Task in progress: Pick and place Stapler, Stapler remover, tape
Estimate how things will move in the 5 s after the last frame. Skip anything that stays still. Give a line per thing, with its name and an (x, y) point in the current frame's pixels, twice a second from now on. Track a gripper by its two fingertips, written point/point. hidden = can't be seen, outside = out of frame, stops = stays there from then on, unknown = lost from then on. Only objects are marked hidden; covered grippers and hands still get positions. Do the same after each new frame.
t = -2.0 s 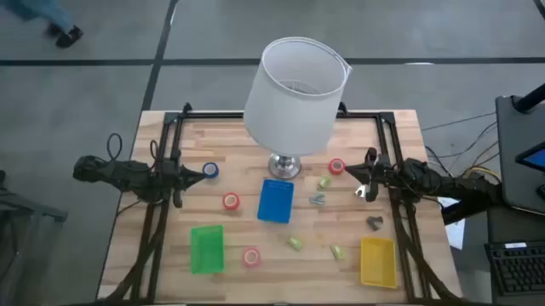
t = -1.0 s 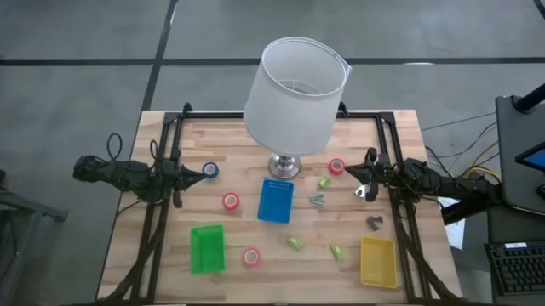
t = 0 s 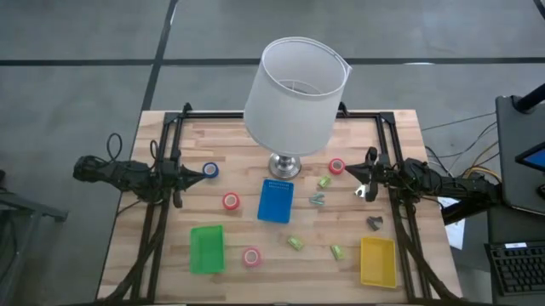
white staple remover: (360, 191) (360, 191) (360, 191) (360, 191) (360, 191) (360, 191) (360, 191) (360, 191) (336, 195) (305, 200) (276, 202)
robot's right gripper: (345, 168)/(345, 168) (354, 151)/(354, 151) (340, 176)/(340, 177) (353, 187)/(361, 187) (360, 191)/(369, 191) (362, 192)/(369, 191) (364, 195)/(368, 194) (364, 194)/(365, 194) (352, 188)/(352, 188) (313, 202)/(313, 202) (283, 207)/(283, 207)

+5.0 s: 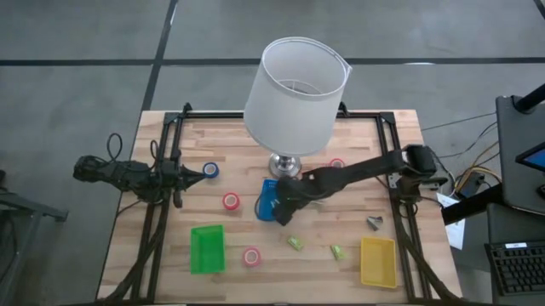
teal staple remover: (317, 199) (317, 199) (317, 199) (317, 199) hidden (317, 199) (317, 199) (317, 199) (317, 199) (317, 199) (304, 197)
robot's right gripper: (283, 207)/(283, 207) (277, 201)/(277, 201) (279, 195)/(280, 194) (282, 199)/(287, 194) (314, 202)/(317, 197) (323, 196)/(324, 191) (317, 194)/(318, 191) (317, 197)/(318, 191) (318, 198)/(318, 192) (320, 198)/(320, 194) (312, 198)/(312, 198)

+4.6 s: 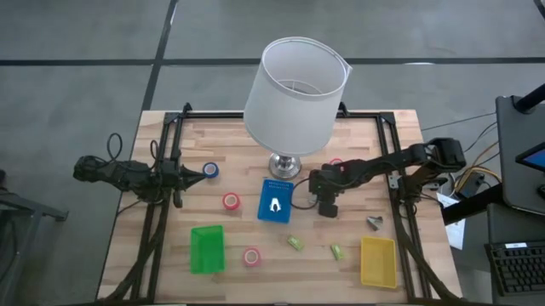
teal staple remover: (317, 199) (301, 197) (286, 195) (278, 195) (276, 195) stops
robot's right gripper: (319, 198)/(319, 195) (311, 197)/(311, 197) (294, 191)/(294, 191) (280, 193)/(280, 193) (279, 191)/(279, 191) (281, 194)/(283, 188) (301, 204)/(303, 197) (339, 205)/(341, 201) (371, 214)/(375, 211) (376, 221)/(381, 218) (374, 229)/(378, 227)

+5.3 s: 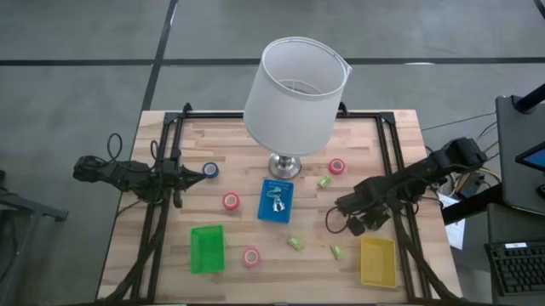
grey staple remover: (375, 223) (375, 223) (371, 223) hidden (280, 192) hidden hidden (275, 209) stops
robot's right gripper: (375, 230)/(378, 229) (376, 230)/(378, 229) (372, 229)/(372, 229) (326, 215)/(326, 215) (288, 200)/(288, 199) (275, 212)/(275, 212) (275, 211)/(276, 211) (282, 212)/(285, 207) (305, 208)/(308, 202) (329, 233)/(336, 228) (329, 247)/(339, 239)

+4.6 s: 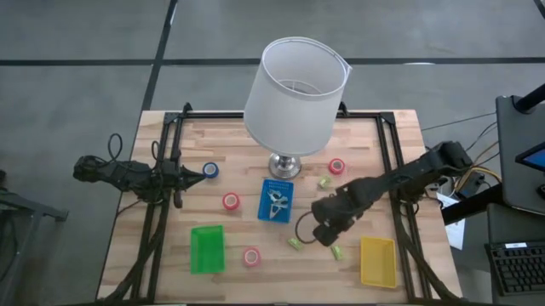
robot's right gripper: (328, 240)/(336, 233) (329, 247)/(339, 240) (323, 256)/(333, 250) (330, 256)/(340, 249) (330, 257)/(340, 250) (332, 256)/(339, 252) (325, 258)/(330, 255) (327, 258)/(333, 255) (353, 261)/(360, 259) (372, 271)/(378, 269) (376, 274)/(383, 273)

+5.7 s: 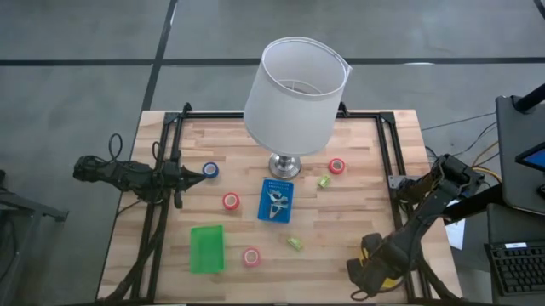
robot's right gripper: (375, 274)/(382, 273) (375, 275)/(382, 273) (377, 276)/(383, 275) (376, 277)/(382, 275) (376, 275)/(383, 273) (376, 279)/(387, 275) (370, 283)/(382, 280) (339, 238)/(350, 234) (311, 231)/(318, 225) (291, 247)/(299, 237) (292, 252)/(299, 242)

